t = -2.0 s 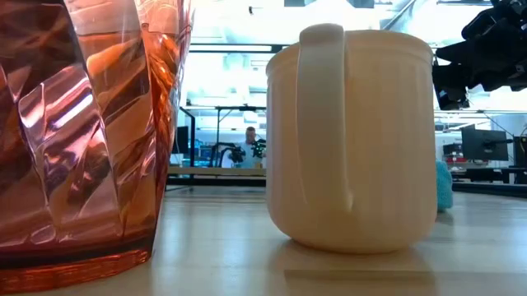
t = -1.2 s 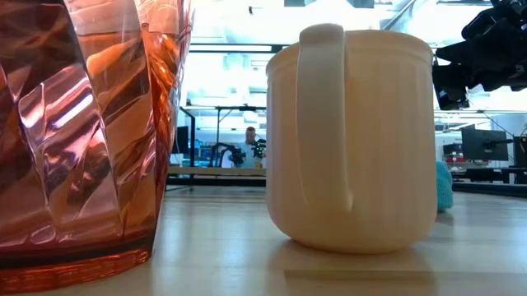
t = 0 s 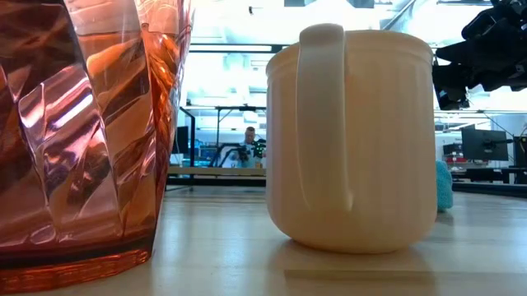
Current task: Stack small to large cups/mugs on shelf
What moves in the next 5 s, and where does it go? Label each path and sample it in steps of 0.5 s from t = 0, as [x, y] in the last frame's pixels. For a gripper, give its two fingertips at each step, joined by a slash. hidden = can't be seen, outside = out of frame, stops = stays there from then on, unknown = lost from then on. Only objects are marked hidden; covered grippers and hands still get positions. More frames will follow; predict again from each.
black robot gripper: [436, 53]/[422, 68] [436, 53]/[422, 68] [435, 49]/[422, 66] [417, 26]/[417, 49] [416, 29]/[412, 58] [416, 31]/[411, 63] [417, 32]/[411, 64] [417, 31]/[411, 64] [417, 28]/[411, 62] [417, 25]/[411, 60] [416, 31]/[410, 64]

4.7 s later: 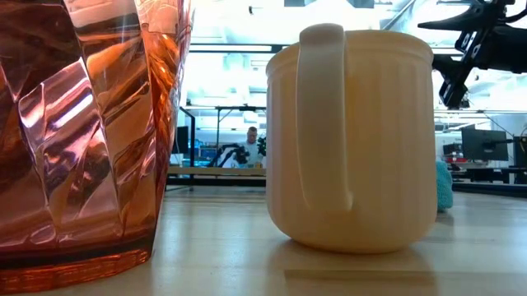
black robot gripper: [417, 25]/[411, 60] [415, 35]/[409, 67] [414, 35]/[409, 67] [414, 36]/[409, 68] [417, 39]/[411, 72] [424, 32]/[415, 67] [396, 23]/[396, 54] [360, 12]/[371, 22] [349, 29]/[366, 44] [350, 57]/[369, 82] [352, 73]/[372, 98]

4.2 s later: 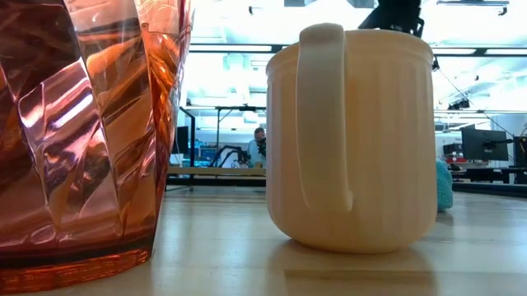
peach plastic mug: [351, 141] [351, 141] [351, 141] [351, 141] [351, 141] [351, 141] [351, 141] [351, 141] [351, 137] [352, 117] [352, 98]
black robot gripper: [348, 47]/[368, 72] [350, 63]/[370, 88] [353, 79]/[372, 104] [355, 95]/[375, 120] [357, 97]/[374, 121] [360, 99]/[374, 122] [362, 100]/[373, 123] [361, 107]/[373, 128] [360, 107]/[371, 126] [358, 85]/[368, 101] [355, 62]/[364, 76]

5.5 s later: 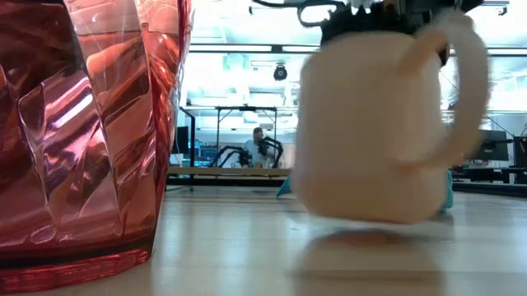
peach plastic mug: [380, 124] [361, 122] [360, 135] [361, 137] [357, 147] [351, 153] [348, 154] [348, 154] [348, 154] [348, 154] [330, 137]
black robot gripper: [366, 99]/[371, 109] [355, 100]/[360, 108] [356, 113]/[360, 120] [355, 112]/[359, 119] [350, 120]/[355, 127] [345, 124]/[350, 132] [337, 121]/[346, 131] [332, 117]/[343, 129] [328, 113]/[341, 127] [326, 115]/[339, 128] [327, 119]/[334, 128]

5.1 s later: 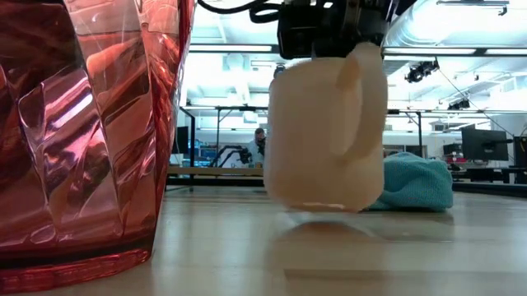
peach plastic mug: [325, 132] [321, 126] [326, 103] [320, 105] [316, 117] [318, 124] [318, 130] [316, 136] [323, 143] stops
black robot gripper: [328, 120]/[333, 128] [326, 116]/[331, 123] [328, 92]/[332, 97] [322, 96]/[326, 100] [319, 111]/[322, 114] [321, 118]/[324, 122] [321, 125]/[324, 128] [319, 132]/[322, 135] [325, 138]/[328, 141] stops

